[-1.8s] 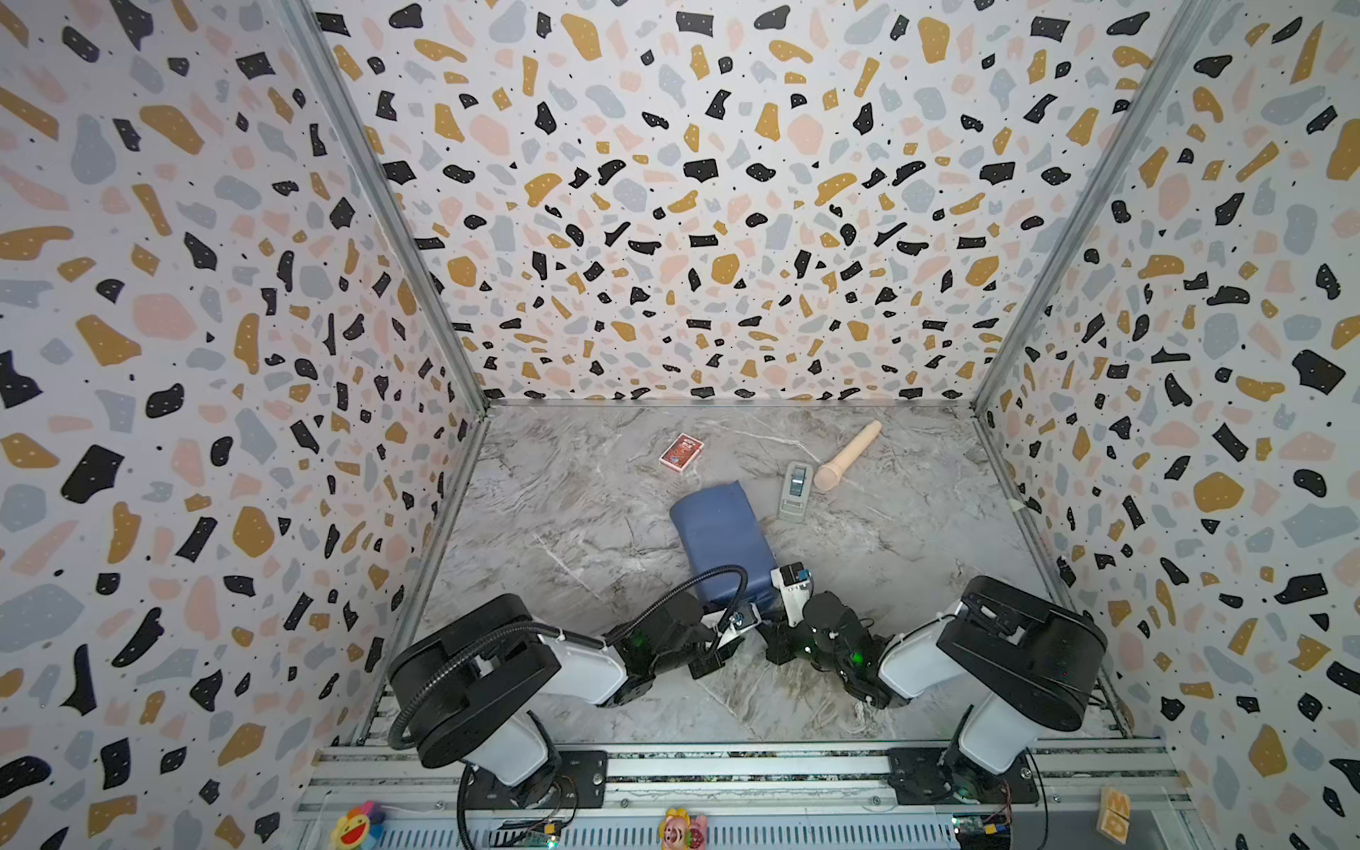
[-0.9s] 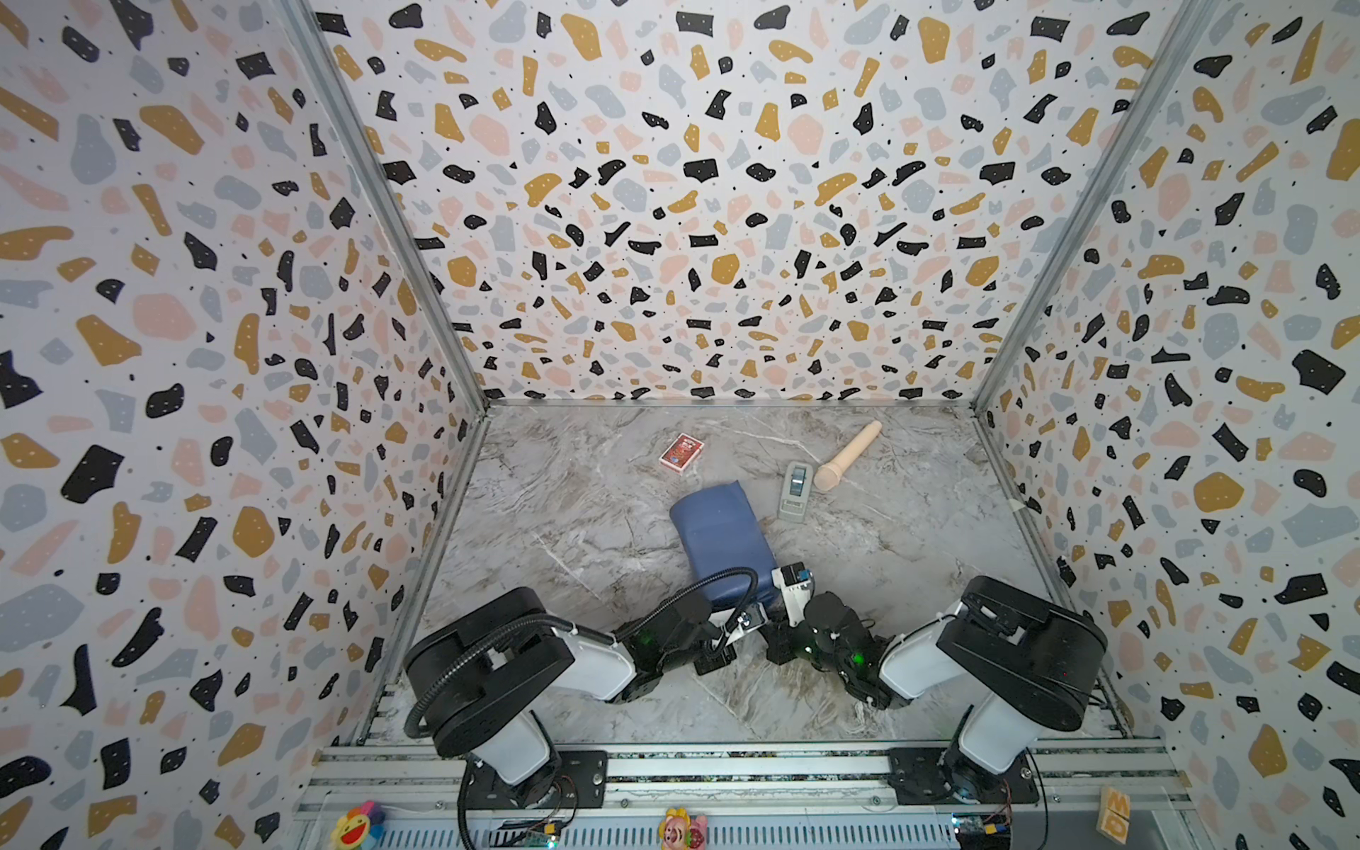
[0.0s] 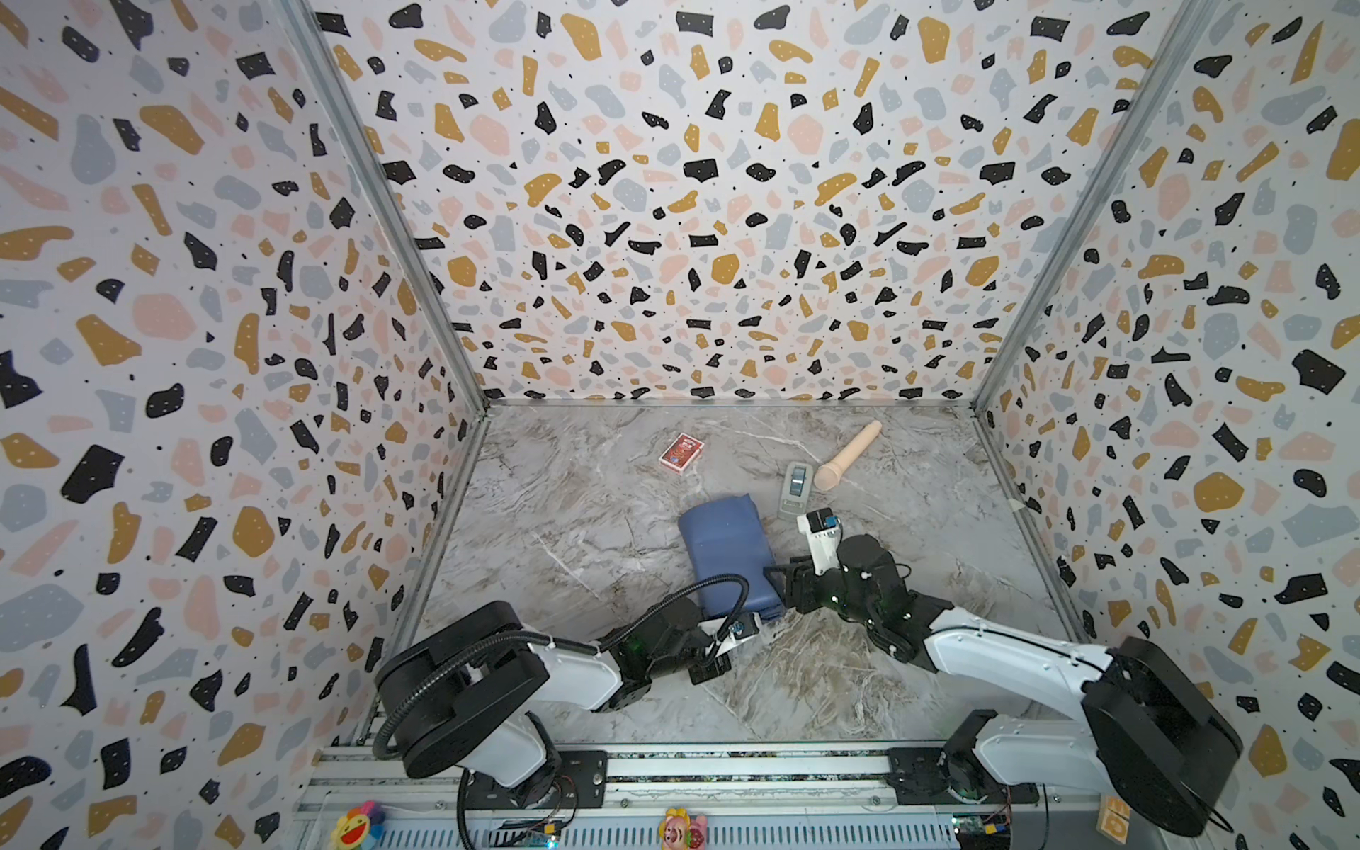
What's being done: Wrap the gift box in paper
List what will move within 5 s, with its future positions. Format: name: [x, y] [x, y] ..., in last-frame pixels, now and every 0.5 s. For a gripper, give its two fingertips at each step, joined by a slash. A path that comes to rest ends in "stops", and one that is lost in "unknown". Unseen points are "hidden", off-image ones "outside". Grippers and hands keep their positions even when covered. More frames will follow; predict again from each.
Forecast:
robot's left gripper: [744, 634]/[744, 634] [745, 631]/[745, 631] [741, 620]/[741, 620] [735, 626]/[735, 626] [734, 618]/[734, 618] [733, 624]/[733, 624] [733, 625]/[735, 629] [731, 615]/[739, 633] [701, 587]/[727, 634] stops
robot's right gripper: [763, 572]/[787, 564] [755, 578]/[780, 569] [755, 579]/[777, 570] [746, 596]/[768, 585] [752, 602]/[786, 578] [753, 644]/[782, 616] [746, 628]/[770, 604] [745, 623]/[767, 602] stops

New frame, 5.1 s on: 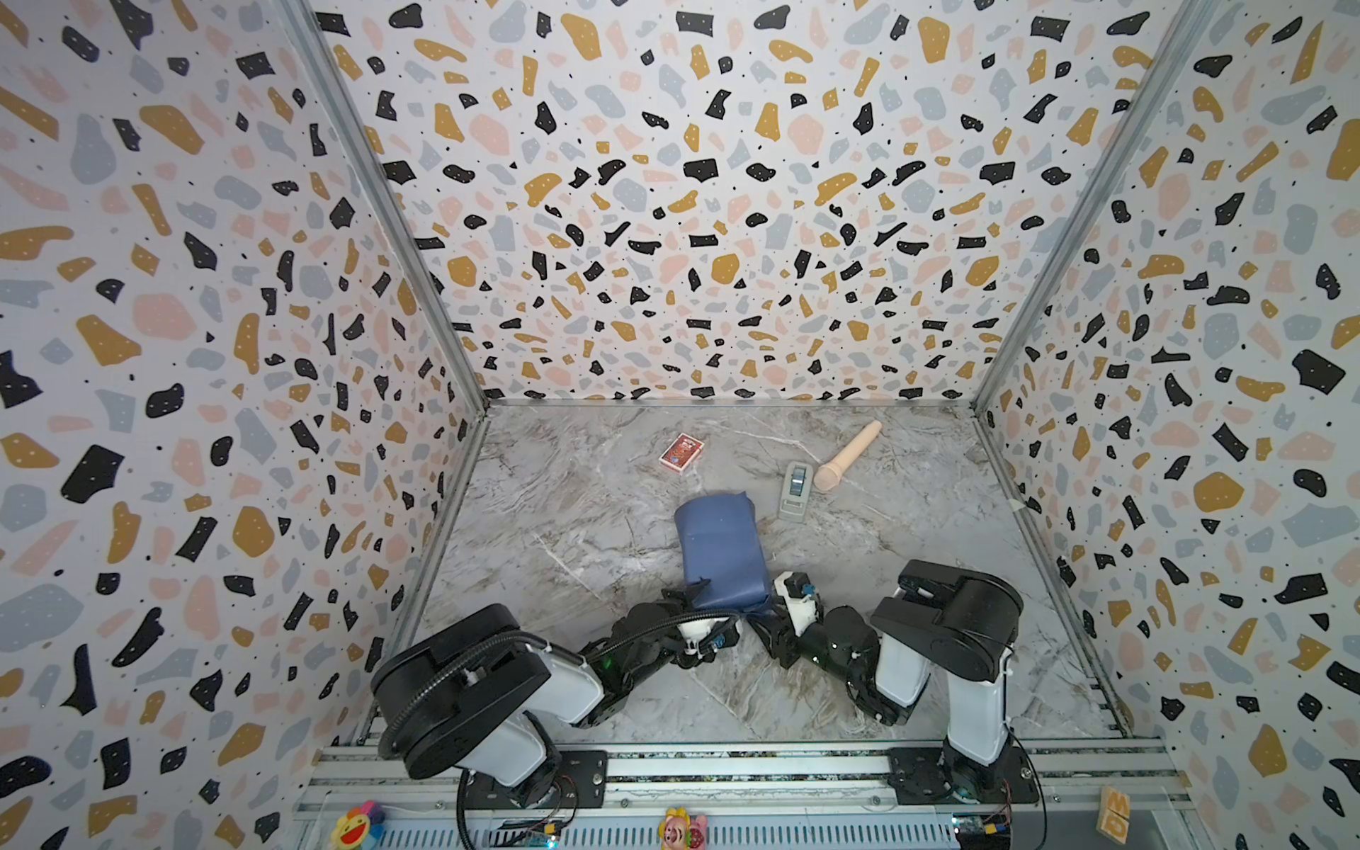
robot's left gripper: [710, 583]/[724, 624] [714, 575]/[726, 604] [715, 574]/[728, 610] [717, 568]/[730, 601] [721, 565]/[732, 590] stops
robot's right gripper: [746, 617]/[762, 603] [746, 616]/[764, 600] [745, 604]/[762, 593] [747, 600]/[763, 591] [751, 606]/[771, 594] [755, 564]/[784, 555] [749, 552]/[775, 548] [785, 510]/[813, 507] [798, 479]/[812, 486] [791, 490]/[800, 497] [792, 490]/[795, 493]

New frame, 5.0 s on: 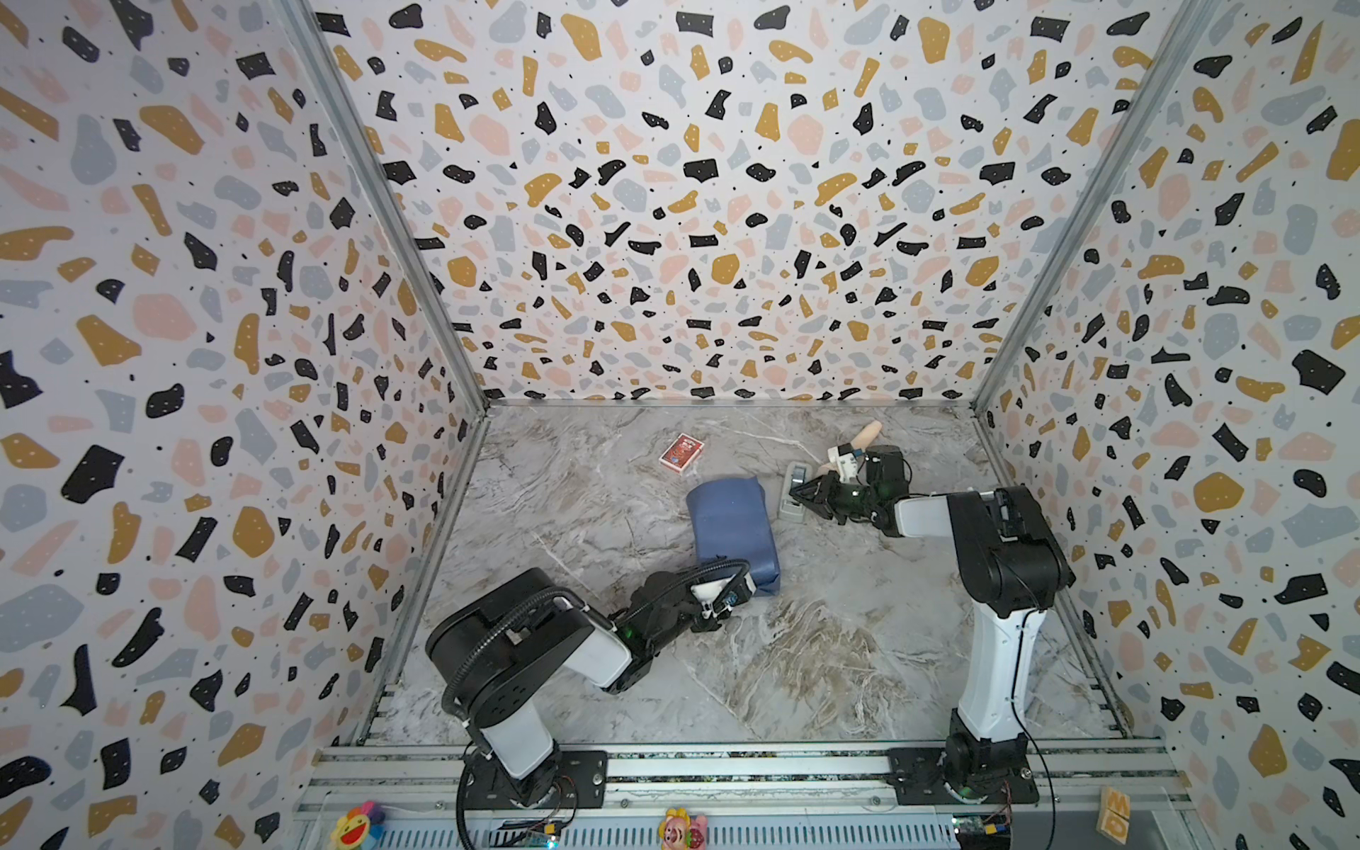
robot's right gripper: [792, 490]/[795, 493] [793, 489]/[793, 489] [791, 490]/[791, 490] [790, 509]/[790, 509] [791, 515]/[791, 515] [791, 515]/[791, 515] [791, 510]/[791, 510] [787, 508]/[787, 508] [788, 521]/[788, 521] [797, 525]/[797, 525] [794, 559]/[794, 559]

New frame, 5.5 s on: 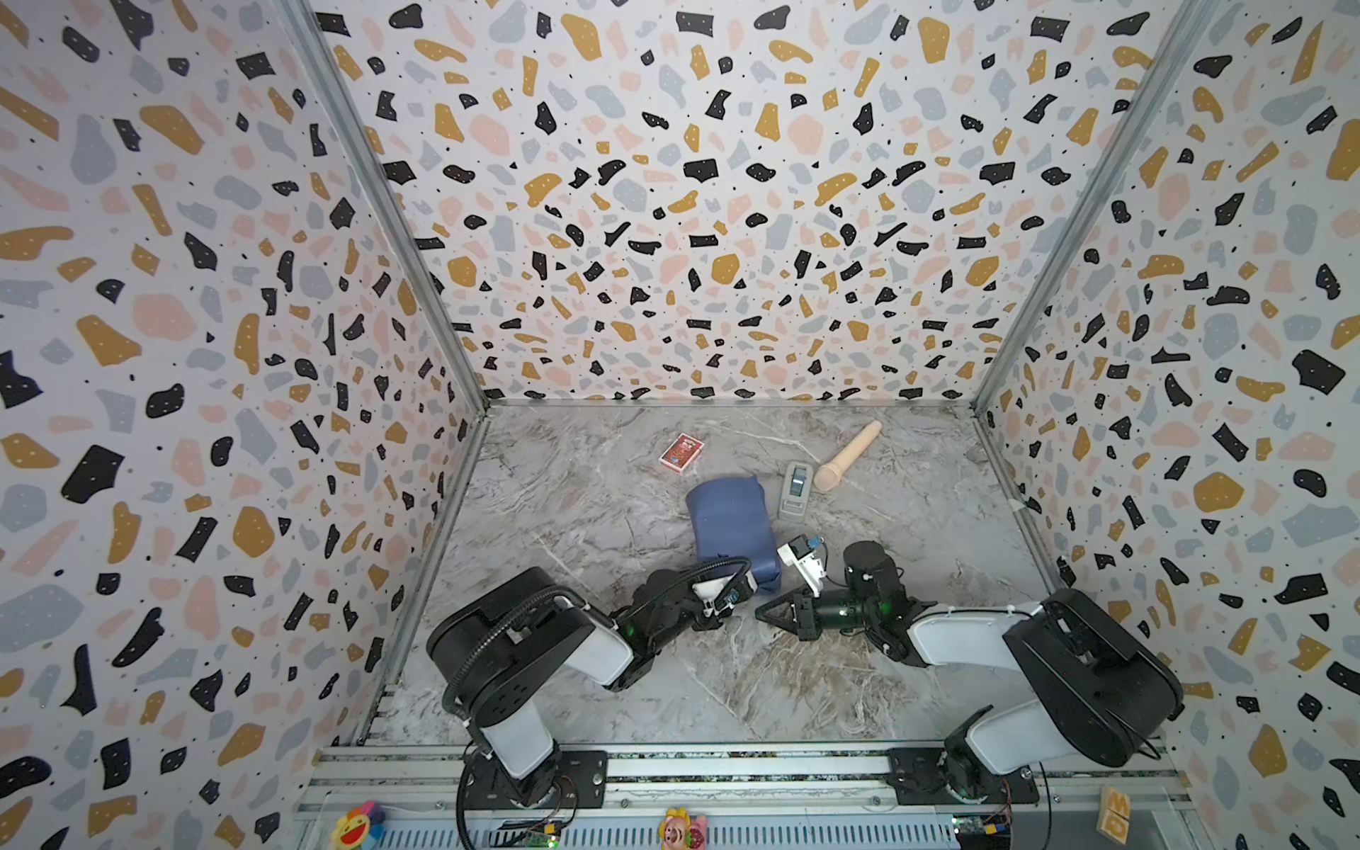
robot's right gripper: [757, 613]/[757, 613] [745, 596]/[745, 596] [749, 587]/[749, 587] [748, 584]/[748, 584] [747, 583]/[751, 581] [750, 581]/[757, 580] [760, 581]/[767, 579] [748, 588]/[748, 588] [752, 576]/[752, 576] [749, 590]/[749, 590] [755, 597]/[755, 597]

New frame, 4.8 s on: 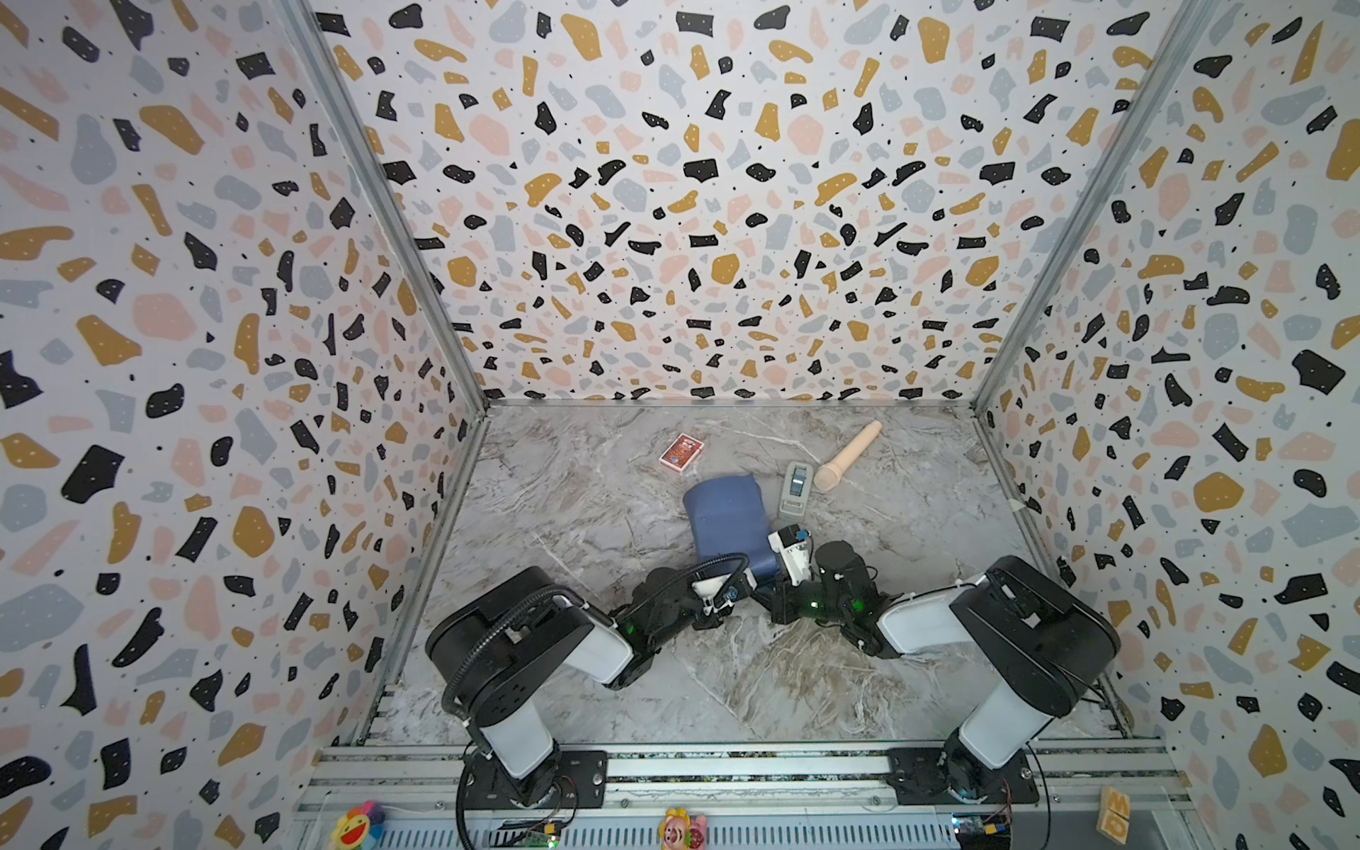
gift box in blue wrapping paper: [731, 533] [731, 533] [733, 538] [731, 530] [729, 526] [737, 557] stops
robot's left gripper: [729, 561]/[740, 585] [727, 561]/[747, 599] [666, 527]/[707, 521] [696, 537]/[725, 522] [697, 522]/[728, 510] [704, 548]/[729, 545] [706, 555]/[724, 554] [691, 539]/[716, 539] [690, 531]/[712, 532] [695, 527]/[710, 528] [703, 523]/[707, 523]
robot's right gripper: [749, 587]/[749, 587] [770, 587]/[774, 585] [751, 502]/[777, 506] [741, 507]/[758, 515] [750, 508]/[764, 508] [761, 547]/[775, 545] [766, 551]/[787, 552] [768, 540]/[782, 539] [773, 536]/[781, 534] stops

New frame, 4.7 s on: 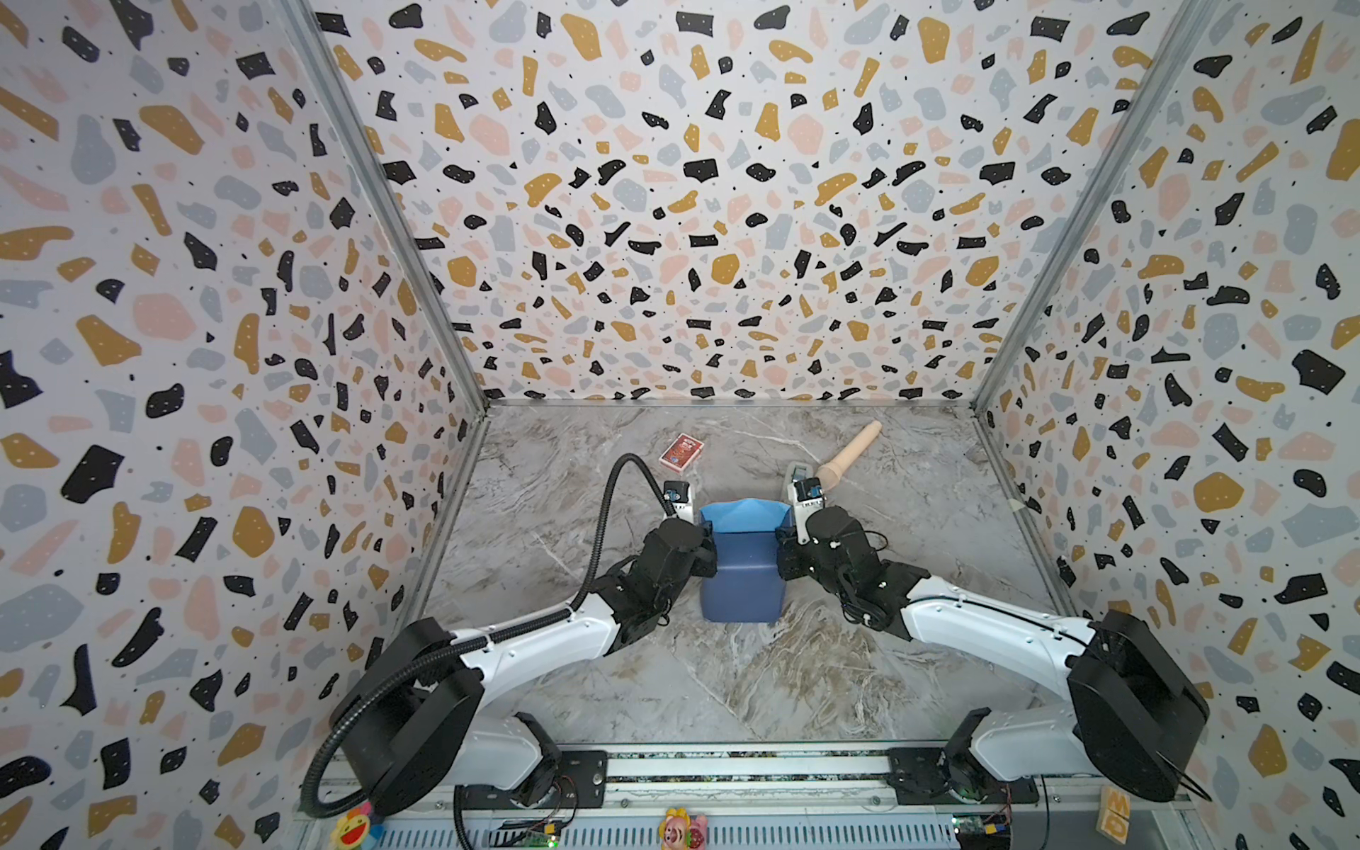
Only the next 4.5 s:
robot's left gripper: [695, 522]/[711, 522] [705, 523]/[705, 523] [706, 524]/[706, 524] [706, 524]/[706, 524] [705, 524]/[705, 524] [706, 524]/[706, 524] [706, 524]/[706, 524] [708, 525]/[708, 525] [704, 526]/[718, 527] [637, 529]/[666, 526]
robot's right gripper: [776, 531]/[780, 530] [776, 526]/[776, 526] [772, 521]/[780, 519] [771, 524]/[797, 518] [795, 533]/[809, 531] [775, 536]/[790, 531] [762, 533]/[781, 528] stops

